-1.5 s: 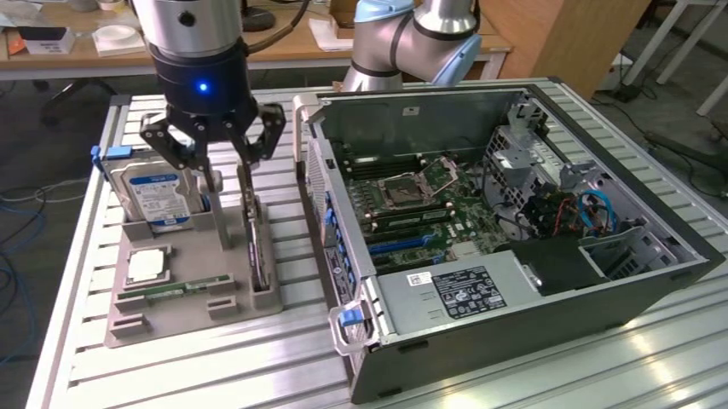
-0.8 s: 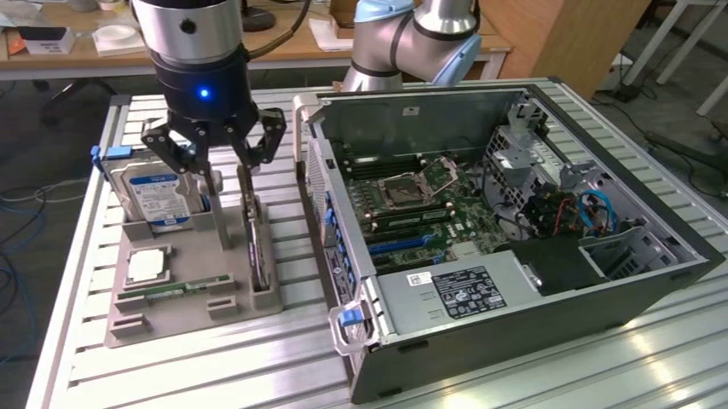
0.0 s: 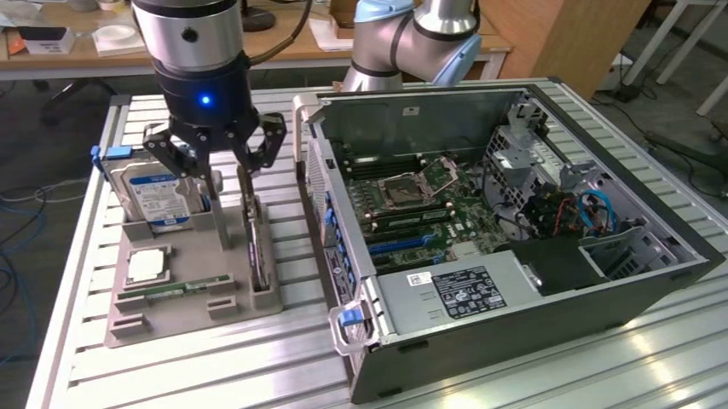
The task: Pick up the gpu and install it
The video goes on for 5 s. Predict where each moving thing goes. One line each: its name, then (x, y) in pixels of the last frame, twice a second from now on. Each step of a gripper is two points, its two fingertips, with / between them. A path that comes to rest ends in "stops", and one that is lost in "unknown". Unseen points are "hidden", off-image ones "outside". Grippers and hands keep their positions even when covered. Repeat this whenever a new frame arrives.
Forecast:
gripper: (232, 204)/(196, 208) (232, 207)/(196, 210) (232, 209)/(197, 213) (232, 212)/(197, 216) (233, 215)/(198, 219) (233, 219)/(199, 223) (234, 224)/(200, 228) (234, 228)/(200, 232) (235, 231)/(201, 235) (237, 234)/(203, 238) (238, 236)/(205, 241)

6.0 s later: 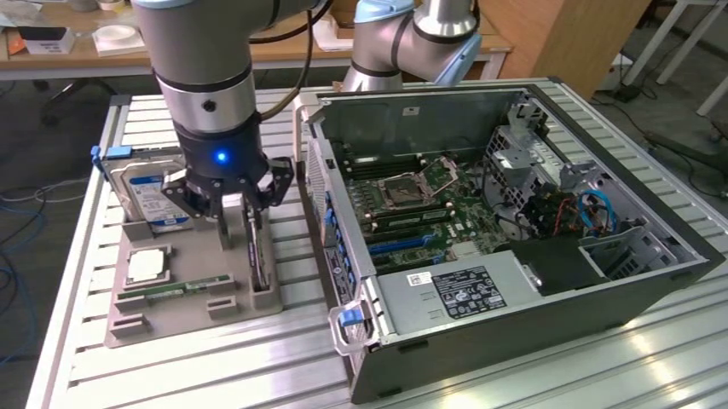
gripper: (239, 239)/(206, 243) (239, 240)/(206, 245) (240, 242)/(207, 246) (240, 245)/(207, 249) (240, 248)/(208, 252) (241, 250)/(209, 255) (244, 252)/(212, 257) (245, 254)/(214, 258) (246, 255)/(215, 259) stops

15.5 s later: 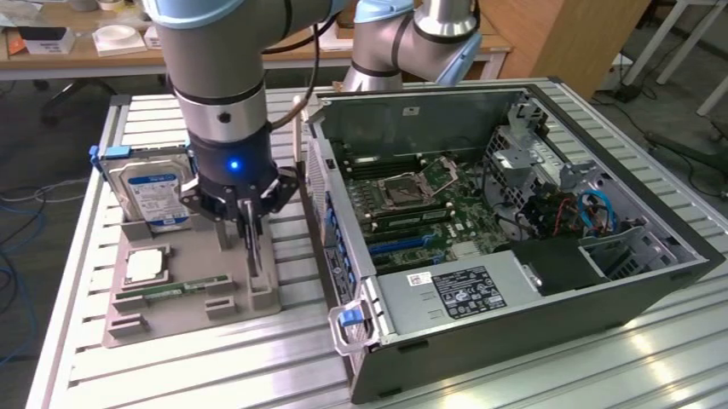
graphics card: (250, 225) (250, 223) (249, 221) (249, 219) (249, 217) (249, 216) (248, 214) (248, 212) (248, 210) stops
gripper: (239, 244)/(224, 246) (239, 242)/(224, 244) (238, 240)/(224, 242) (238, 238)/(223, 240) (238, 237)/(223, 239) (238, 235)/(223, 237) (238, 233)/(223, 235) (237, 231)/(222, 233) (237, 229)/(222, 231) stops

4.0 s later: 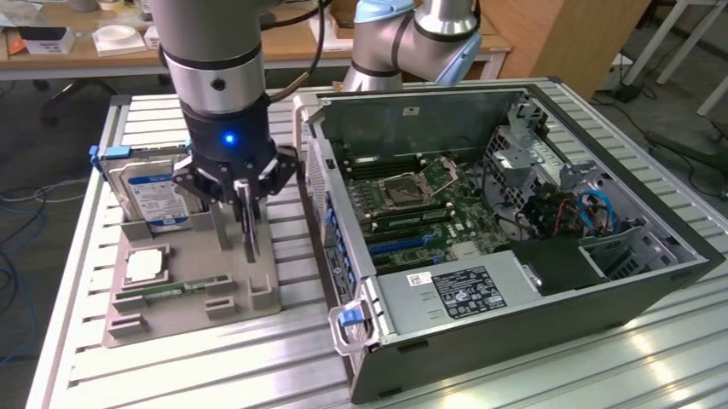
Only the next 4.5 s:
graphics card: (248, 210) (247, 207) (247, 205) (246, 202) (245, 200) (245, 197) (244, 195) (244, 192) stops
gripper: (237, 229)/(222, 231) (237, 226)/(222, 228) (237, 223)/(221, 225) (236, 221)/(221, 223) (236, 219)/(220, 220) (236, 216)/(220, 217) (235, 213)/(219, 215) (235, 211)/(219, 212) stops

